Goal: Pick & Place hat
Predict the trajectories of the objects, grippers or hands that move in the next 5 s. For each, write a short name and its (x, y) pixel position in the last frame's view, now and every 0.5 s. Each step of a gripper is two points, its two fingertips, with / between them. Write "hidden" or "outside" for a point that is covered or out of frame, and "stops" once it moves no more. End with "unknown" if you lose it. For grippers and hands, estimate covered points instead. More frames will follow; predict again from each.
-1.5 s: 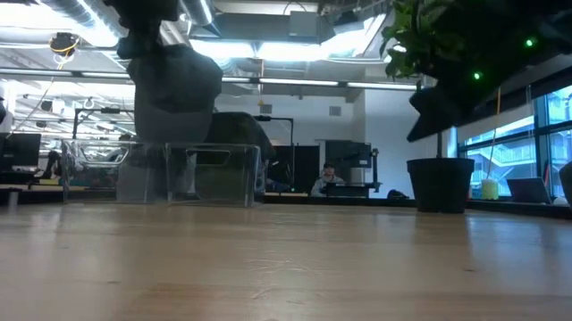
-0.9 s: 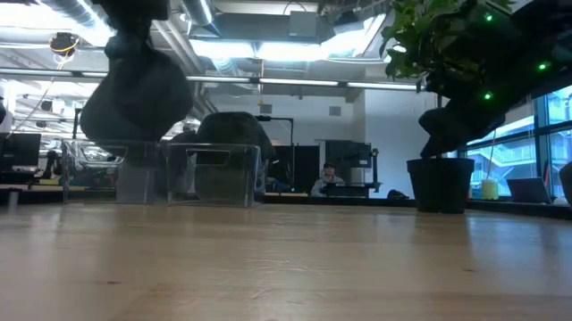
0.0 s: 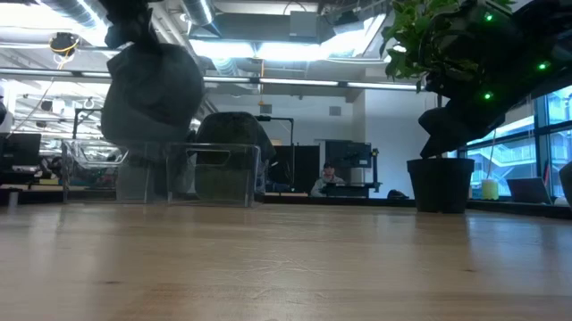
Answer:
gray baseball cap: (152, 101) (153, 118) (153, 136) (154, 146) (155, 152) stops
robot's left gripper: (162, 54)/(162, 54) (162, 74)/(162, 74) (154, 92)/(154, 92) (155, 110)/(155, 111) (145, 114)/(145, 116) (145, 108)/(147, 120) (148, 93)/(151, 108) (170, 95)/(175, 96) (226, 48)/(216, 34) (231, 49)/(220, 37) (231, 50)/(220, 37)
robot's right gripper: (418, 153)/(426, 149) (418, 153)/(426, 149) (418, 152)/(426, 149) (418, 152)/(426, 149) (418, 153)/(426, 149) (418, 153)/(426, 149) (417, 152)/(425, 148) (408, 148)/(415, 144) (432, 104)/(423, 114) outside outside

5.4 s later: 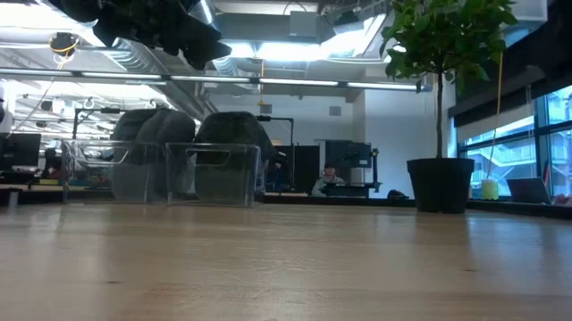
dark green baseball cap: hidden (567, 193) (566, 200) (471, 169) (351, 142) (305, 136) (281, 123) (275, 118) (273, 116) (270, 115) (259, 124)
robot's left gripper: (231, 50)/(220, 37) (231, 50)/(220, 37) (231, 53)/(222, 41) (235, 59)/(228, 46) (251, 69)/(248, 49) (257, 76)/(256, 53) (260, 85)/(261, 58) (262, 70)/(260, 39) (262, 79)/(260, 51) (260, 65)/(260, 62) (242, 68)/(242, 68)
robot's right gripper: outside outside outside (501, 145)/(501, 145) (356, 72)/(356, 71) (314, 87)/(314, 87) (297, 56)/(297, 56) (292, 62)/(292, 62) (285, 58)/(285, 58) (284, 56)/(284, 56) (294, 78)/(294, 72)

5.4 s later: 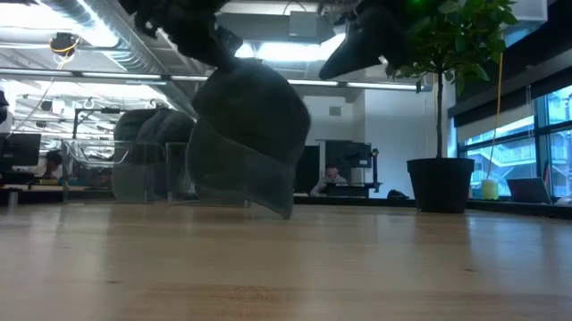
dark green baseball cap: (248, 135) (256, 134) (254, 132) (252, 129) (249, 126) (245, 124) (246, 124) (248, 124) (255, 131) (269, 141) (261, 131)
robot's left gripper: (237, 68)/(237, 68) (227, 69)/(227, 69) (223, 60)/(223, 60) (223, 57)/(223, 57) (219, 50)/(219, 50) (226, 40)/(226, 40) (226, 40)/(226, 41) (228, 41)/(226, 43) (233, 29)/(222, 37) (240, 28)/(234, 24) (245, 35)/(235, 23)
robot's right gripper: (317, 73)/(318, 70) (324, 87)/(324, 86) (319, 69)/(319, 69) (333, 76)/(328, 76) (324, 79)/(316, 79) (318, 70)/(307, 75) (306, 93)/(301, 95) (302, 94)/(302, 94) (299, 97)/(299, 97) (291, 86)/(291, 86) (278, 57)/(278, 57)

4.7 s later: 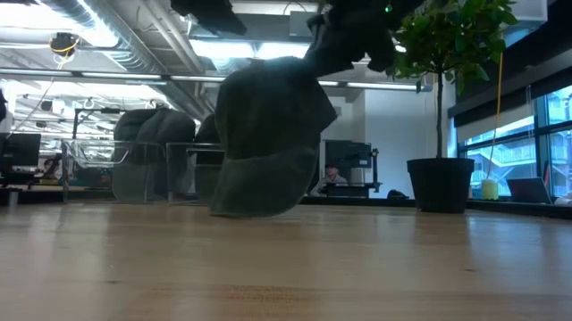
dark green baseball cap: (270, 137) (256, 128) (248, 127) (252, 127) (257, 127) (262, 127) (253, 112) (243, 97) (234, 82) (224, 102) (230, 124)
robot's left gripper: (243, 31)/(236, 24) (251, 57)/(242, 46) (247, 49)/(236, 28) (246, 48)/(235, 26) (237, 54)/(231, 43) (238, 53)/(237, 52) (257, 19)/(256, 18) (238, 42)/(238, 42) (238, 39)/(237, 39) (232, 54)/(231, 54) (238, 78)/(238, 78)
robot's right gripper: (287, 75)/(287, 74) (276, 55)/(275, 54) (276, 56)/(275, 55) (276, 55)/(275, 55) (275, 55)/(275, 55) (277, 54)/(275, 51) (321, 55)/(325, 43) (360, 96)/(364, 87) (361, 109)/(363, 106) (374, 78)/(375, 83) (375, 73)/(375, 78)

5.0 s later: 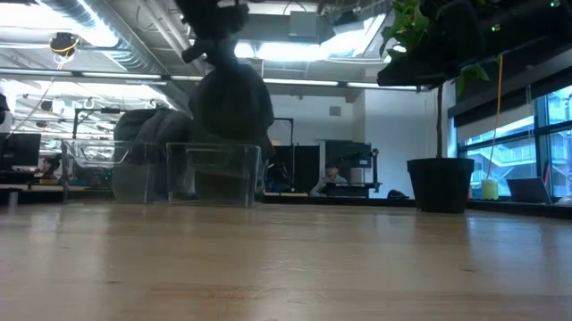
dark green baseball cap: (230, 124) (231, 139) (232, 144) (232, 150) stops
robot's left gripper: (238, 78)/(238, 78) (236, 96)/(235, 96) (235, 100)/(235, 100) (230, 114)/(230, 115) (230, 112)/(227, 117) (226, 93)/(224, 100) (219, 51)/(217, 42) (190, 29)/(183, 13) (156, 34)/(147, 18) (156, 58)/(147, 42) (160, 76)/(153, 61)
robot's right gripper: (375, 73)/(375, 78) (374, 72)/(374, 77) (374, 72)/(374, 77) (374, 72)/(374, 77) (374, 72)/(374, 77) (374, 72)/(374, 77) (379, 78)/(377, 84) (419, 70)/(411, 82) (440, 68)/(429, 82) (445, 76)/(436, 90) (449, 82)/(441, 95)

